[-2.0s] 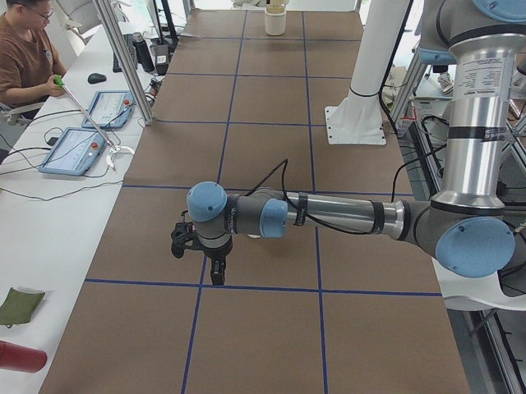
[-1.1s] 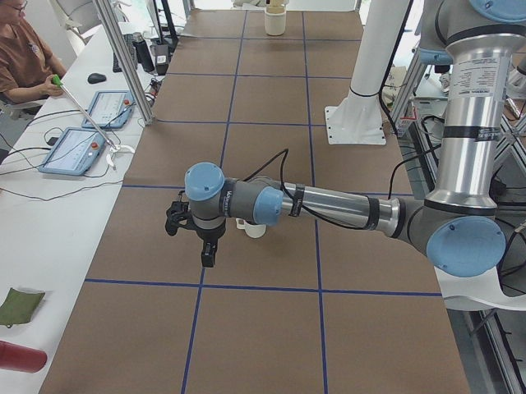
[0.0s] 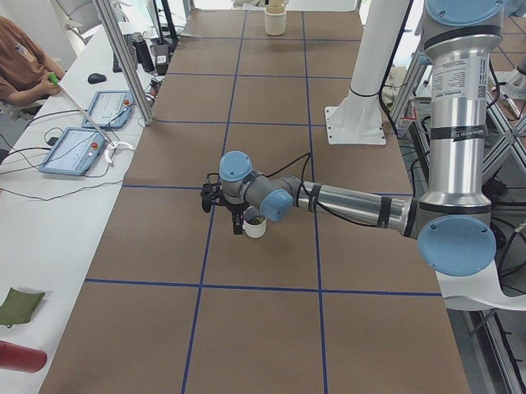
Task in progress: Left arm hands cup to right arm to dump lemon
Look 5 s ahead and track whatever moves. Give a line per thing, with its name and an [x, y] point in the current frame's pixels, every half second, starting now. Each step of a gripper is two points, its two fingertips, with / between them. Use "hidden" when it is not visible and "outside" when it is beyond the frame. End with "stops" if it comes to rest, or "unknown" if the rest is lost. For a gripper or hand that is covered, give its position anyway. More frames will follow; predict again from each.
white mug with handle: [253, 224] [253, 224] [253, 224] [250, 219] [234, 188] [218, 158] [210, 131] [205, 108] [209, 98] [213, 87] [218, 83]
robot's left gripper: [236, 229]/[237, 206] [249, 237]/[249, 215] [258, 237]/[259, 216] [257, 231]/[258, 225] [243, 219]/[243, 218] [221, 167]/[221, 166] [211, 123]/[210, 123] [212, 102]/[211, 101] [216, 86]/[215, 86] [219, 84]/[218, 84] [221, 80]/[221, 80]
robot's right gripper: [267, 6]/[268, 1] [267, 5]/[268, 0] [267, 5]/[267, 0] [267, 5]/[267, 0] [266, 5]/[267, 1] [262, 6]/[260, 2] [250, 13]/[246, 9] [237, 30]/[231, 25] [238, 61]/[231, 52] [247, 67]/[237, 59] [251, 73]/[241, 63]

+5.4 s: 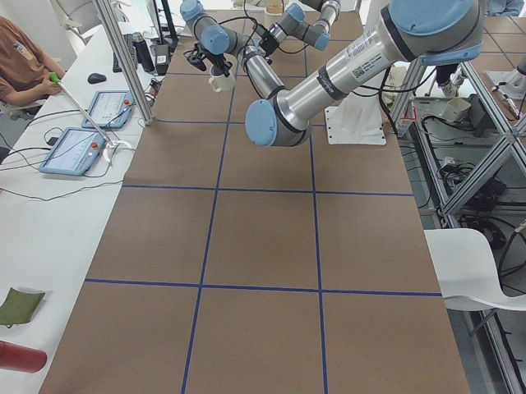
white mug with handle: [223, 80] [229, 77] [234, 74] [240, 72] [243, 71] [244, 70] [243, 69] [242, 68] [245, 48] [248, 26] [252, 7]
robot's left gripper: [228, 76]/[227, 76] [236, 72]/[235, 72] [242, 70]/[242, 70] [247, 67]/[247, 66] [250, 66]/[250, 66] [251, 66]/[250, 65] [252, 67]/[244, 60] [245, 69]/[233, 57] [236, 79]/[225, 65] [235, 86]/[224, 72] [236, 88]/[224, 75]
robot's right gripper: [252, 74]/[242, 64] [251, 75]/[242, 64] [251, 75]/[242, 64] [251, 75]/[242, 64] [251, 75]/[242, 64] [251, 75]/[242, 64] [251, 75]/[243, 66] [249, 73]/[242, 64] [243, 50]/[238, 39] [245, 24]/[244, 15] [256, 15]/[255, 7]

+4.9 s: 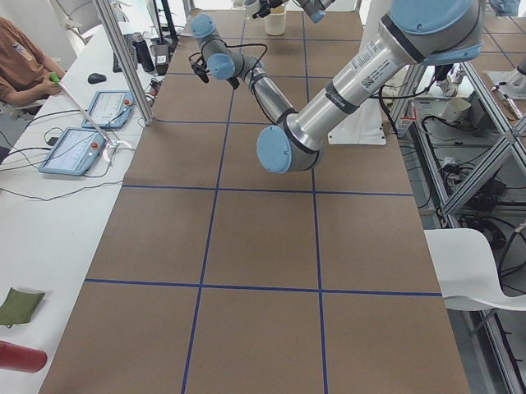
white mug with handle: [251, 7] [258, 6] [265, 5] [271, 3] stops
robot's left gripper: [236, 88]/[224, 75] [236, 88]/[225, 75] [236, 88]/[224, 74] [235, 87]/[224, 73] [233, 87]/[221, 73] [232, 85]/[220, 71] [232, 82]/[220, 68] [230, 80]/[218, 65] [230, 77]/[218, 62] [230, 74]/[218, 59] [230, 70]/[219, 55]
robot's right gripper: [255, 16]/[254, 8] [265, 11]/[263, 8] [272, 7]/[271, 8] [276, 3]/[275, 9] [275, 0]/[276, 11] outside/[275, 10] outside/[273, 8] outside/[271, 4] outside outside outside

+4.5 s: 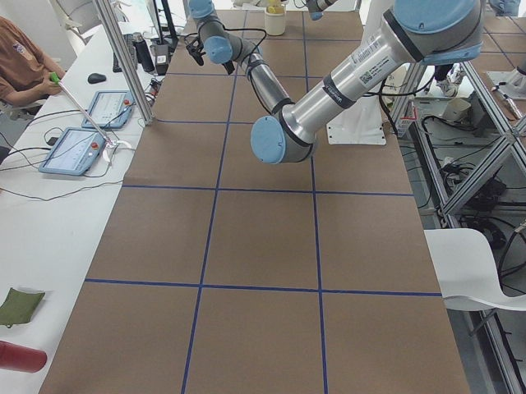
white mug with handle: [274, 1] [274, 1] [275, 1] [275, 1] [276, 2] [276, 2] [276, 1] [274, 1] [261, 2] [229, 7] hidden
robot's right gripper: outside outside outside outside outside/[278, 3] outside/[280, 5] outside/[271, 2] outside outside [221, 10]/outside [219, 41]/[217, 27]

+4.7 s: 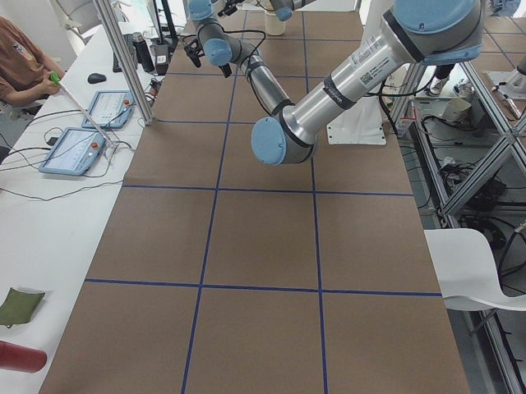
white mug with handle: [219, 9] hidden hidden hidden hidden [233, 62] stops
robot's left gripper: [227, 77]/[216, 61] [226, 78]/[216, 62] [228, 79]/[218, 63] [231, 75]/[222, 59] [235, 72]/[227, 55] [237, 70]/[230, 53] [236, 71]/[229, 55] [237, 71]/[231, 59] [238, 71]/[234, 62] [237, 70]/[234, 64] [236, 68]/[236, 67]
robot's right gripper: [218, 19]/[216, 7] [221, 49]/[219, 35] [228, 61]/[224, 46] [231, 67]/[227, 52] [233, 70]/[228, 55] stops

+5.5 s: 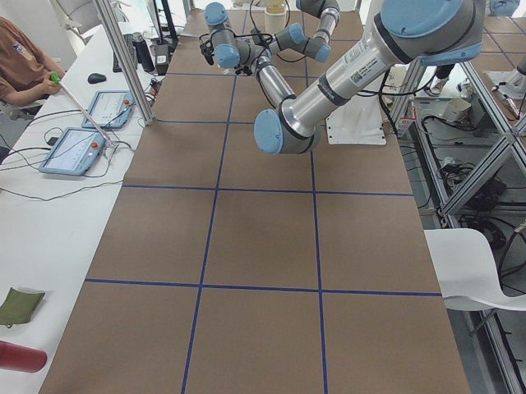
white mug with handle: [232, 64] [212, 73] [193, 82] [176, 96] [173, 136] [170, 175] [190, 198] [223, 213] [231, 217] [238, 222] [245, 226]
robot's left gripper: [234, 68]/[234, 67] [219, 72]/[219, 72] [200, 80]/[200, 79] [180, 99]/[179, 98] [163, 131]/[163, 130] [164, 181]/[164, 180] [194, 207]/[195, 206] [225, 219]/[225, 218] [241, 227]/[241, 226] [246, 234]/[246, 224] [244, 234]/[246, 212]
robot's right gripper: [236, 72]/[231, 56] [236, 72]/[231, 56] [235, 72]/[230, 55] [228, 67]/[222, 51] [224, 54]/[218, 42] [231, 36]/[228, 28] [245, 26]/[244, 19] [255, 26]/[255, 18] [258, 26]/[257, 18] [259, 25]/[259, 19] [261, 18]/[261, 12]

